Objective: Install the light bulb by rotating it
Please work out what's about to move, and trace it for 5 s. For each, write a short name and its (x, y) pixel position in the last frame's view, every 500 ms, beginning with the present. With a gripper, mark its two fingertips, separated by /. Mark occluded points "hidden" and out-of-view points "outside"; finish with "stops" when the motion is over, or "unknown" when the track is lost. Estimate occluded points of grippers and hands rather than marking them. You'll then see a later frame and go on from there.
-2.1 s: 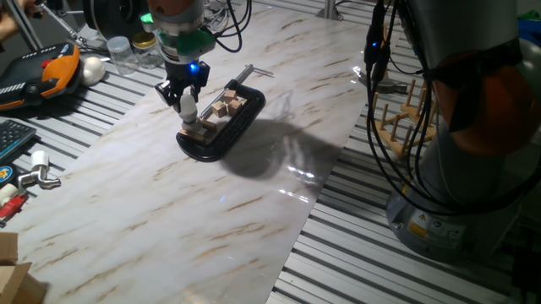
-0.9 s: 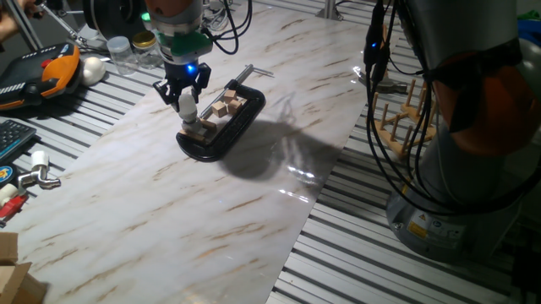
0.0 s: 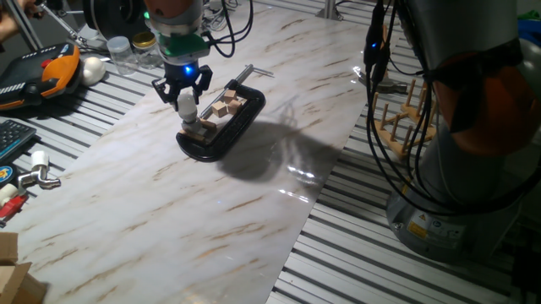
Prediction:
gripper: (176, 107)/(193, 102) (176, 106)/(193, 102) (176, 106)/(193, 102) (176, 106)/(193, 102) (175, 106)/(194, 102) (171, 105)/(197, 100) (171, 96)/(196, 89) (170, 92)/(194, 81) (171, 92)/(193, 78) (175, 92)/(190, 79) (178, 90)/(186, 80)

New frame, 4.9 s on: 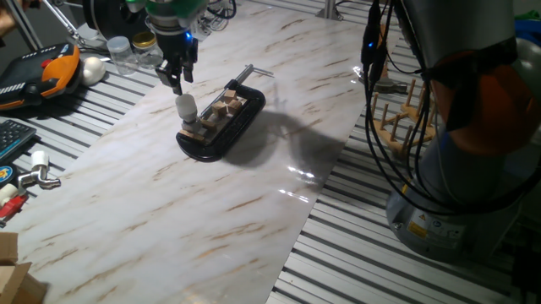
gripper: (177, 92)/(188, 81) (180, 88)/(183, 83) (181, 90)/(181, 90) (180, 90)/(181, 89) (177, 95)/(184, 84) (176, 97)/(186, 79) (178, 99)/(189, 82) (178, 103)/(189, 85) (179, 107)/(190, 89) stops

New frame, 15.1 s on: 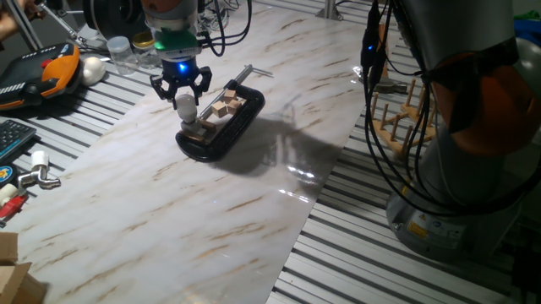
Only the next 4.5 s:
gripper: (175, 105)/(193, 102) (175, 105)/(193, 103) (175, 104)/(193, 103) (175, 104)/(193, 104) (173, 104)/(196, 104) (167, 101)/(200, 99) (167, 98)/(202, 91) (172, 99)/(197, 88) stops

